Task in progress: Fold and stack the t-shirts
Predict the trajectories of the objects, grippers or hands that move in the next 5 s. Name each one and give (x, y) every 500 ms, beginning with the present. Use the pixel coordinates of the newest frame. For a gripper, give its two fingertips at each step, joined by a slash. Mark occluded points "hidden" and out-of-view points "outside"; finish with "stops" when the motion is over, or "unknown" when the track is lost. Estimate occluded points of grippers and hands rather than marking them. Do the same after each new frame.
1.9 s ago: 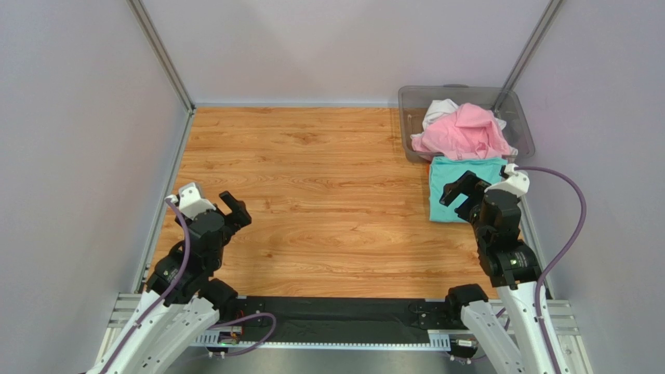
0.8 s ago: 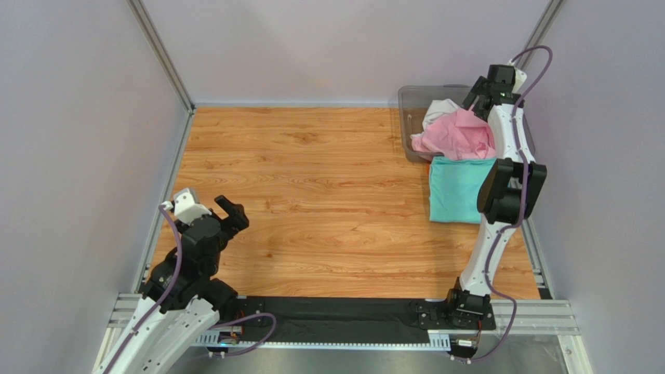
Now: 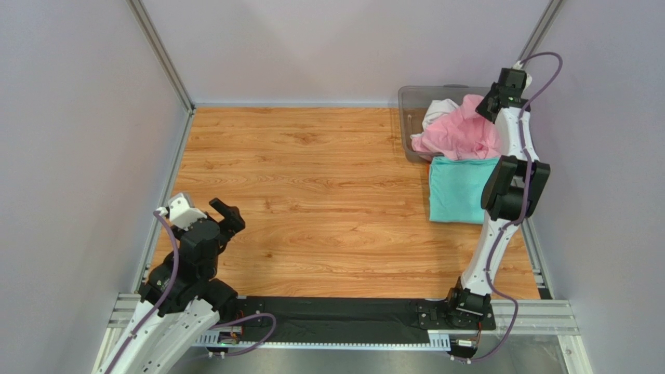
pink t-shirt: (463, 131) (466, 96) (391, 105) (362, 193) (359, 211) (359, 211) (359, 211) (359, 211) (357, 212) (336, 205) (317, 208)
robot's left gripper: (209, 224)/(235, 207) (219, 228)/(244, 212) (223, 233)/(245, 218) (225, 237)/(248, 222) (241, 239)/(266, 225) (261, 238)/(286, 227) (282, 223)/(298, 216) (301, 212)/(301, 212) (290, 219)/(290, 219) (285, 193)/(285, 193) (242, 141)/(242, 141)
robot's right gripper: (484, 112)/(484, 112) (492, 32)/(492, 32) (413, 25)/(413, 25) (388, 134)/(407, 140) (376, 183)/(406, 184) (371, 237)/(399, 232) (366, 249)/(392, 243) (374, 247)/(397, 244) (387, 251)/(393, 251) (383, 213)/(383, 213) (418, 166)/(418, 166)

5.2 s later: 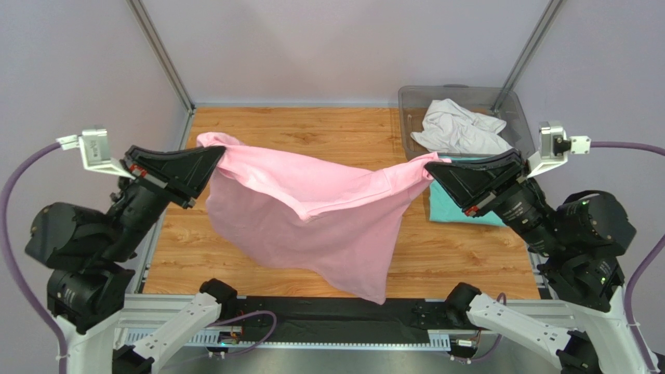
pink t-shirt: (313, 211) (314, 179) (315, 127) (312, 158) (300, 215) stops
robot's left gripper: (224, 142)/(224, 142) (248, 98)/(248, 98) (263, 40)/(263, 40) (246, 159)/(246, 159) (220, 229)/(246, 212) (238, 233)/(263, 218) (244, 235)/(269, 222) stops
robot's right gripper: (426, 159)/(426, 159) (399, 119)/(399, 119) (396, 45)/(396, 45) (348, 223)/(348, 223) (335, 250)/(361, 249) (327, 228)/(355, 220) (318, 269)/(343, 253) (349, 278)/(376, 265) (361, 276)/(390, 266) (328, 267)/(345, 258) (350, 265)/(351, 264)

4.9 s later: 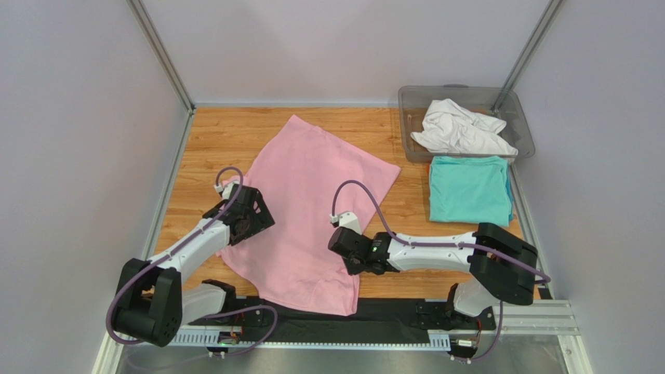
robot's left gripper: (243, 236)/(268, 223) (241, 238)/(266, 225) (234, 235)/(260, 221) (238, 205)/(264, 192) (231, 196)/(254, 182) (221, 187)/(228, 182) (208, 181)/(209, 181) (178, 203)/(197, 185) (211, 202)/(232, 182) (230, 218)/(250, 199) (230, 204)/(250, 187)
robot's right gripper: (350, 265)/(351, 264) (357, 262)/(357, 262) (354, 265)/(372, 258) (336, 225)/(364, 219) (335, 219)/(360, 216) (335, 216)/(360, 213) (335, 213)/(361, 212) (335, 213)/(360, 211) (344, 183)/(370, 182) (350, 192)/(375, 190) (356, 232)/(382, 232)

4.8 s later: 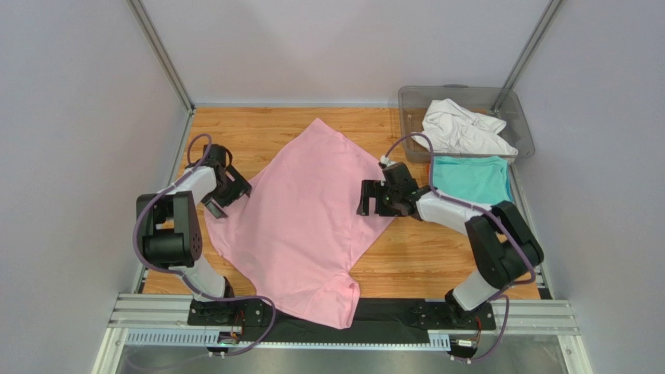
pink t-shirt: (300, 220) (303, 228) (307, 222) (309, 219) (309, 219) (308, 217) (307, 208) (306, 184) stops
robot's left gripper: (227, 214)/(247, 196) (239, 186)/(260, 172) (245, 160)/(270, 149) (241, 212)/(264, 199) (247, 232)/(270, 217) (244, 200)/(266, 185) (250, 178)/(272, 165) (252, 152)/(272, 138) (235, 191)/(261, 175) (237, 268)/(257, 246) (240, 269)/(251, 257)
robot's right gripper: (358, 212)/(383, 213) (352, 267)/(378, 264) (368, 238)/(396, 237) (373, 219)/(404, 220) (367, 222)/(396, 223) (355, 188)/(382, 191) (360, 183)/(386, 187) (358, 162)/(383, 165) (356, 186)/(385, 184) (370, 219)/(398, 220) (372, 217)/(401, 218)

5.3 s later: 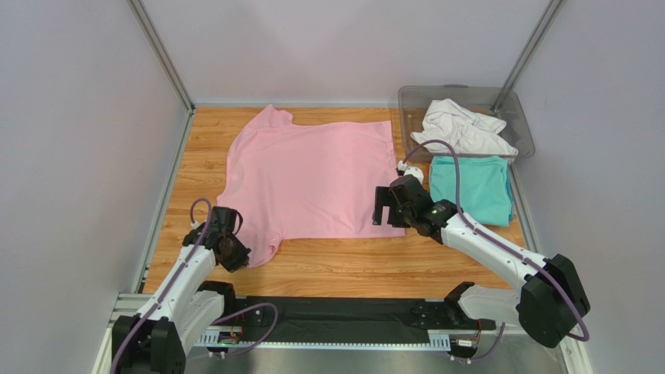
pink t-shirt: (306, 182) (306, 181) (306, 181) (307, 181) (309, 183) (311, 185) (315, 176) (314, 169) stops
robot's left gripper: (246, 263)/(246, 263) (249, 257)/(249, 257) (249, 256)/(249, 256) (251, 255)/(251, 255) (253, 248)/(253, 248) (247, 236)/(247, 236) (246, 201)/(246, 201) (245, 175)/(245, 175) (254, 164)/(256, 163) (252, 170)/(273, 155) (260, 195)/(280, 180)
robot's right gripper: (374, 217)/(404, 218) (390, 229)/(418, 234) (395, 235)/(411, 238) (397, 235)/(397, 235) (397, 244)/(397, 244) (397, 233)/(397, 233) (401, 202)/(401, 202) (402, 187)/(402, 187) (401, 180)/(402, 181) (377, 175)/(404, 182) (362, 197)/(388, 202)

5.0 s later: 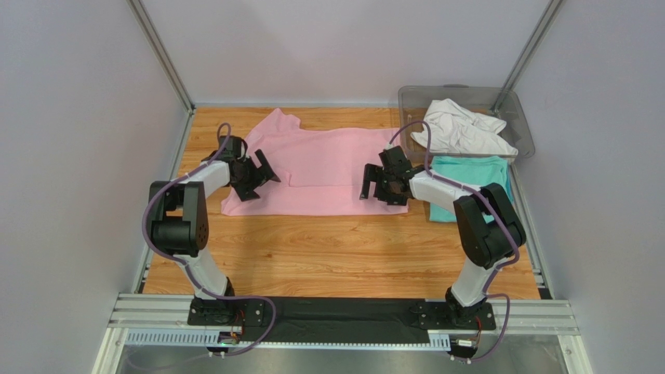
pink t-shirt: (314, 169) (309, 201) (306, 219) (308, 221) stops
robot's left gripper: (260, 196)/(280, 181) (251, 234)/(272, 217) (239, 256)/(260, 237) (231, 201)/(255, 183) (244, 158)/(265, 146) (255, 157)/(266, 151) (260, 158)/(260, 158) (253, 166)/(253, 166) (255, 185)/(255, 185) stops
robot's right gripper: (361, 198)/(387, 203) (359, 234)/(385, 237) (362, 251)/(389, 253) (368, 214)/(399, 218) (384, 212)/(415, 217) (385, 216)/(414, 221) (382, 204)/(411, 208) (373, 164)/(399, 169) (384, 160)/(405, 165) (387, 164)/(397, 167) (395, 171)/(395, 171)

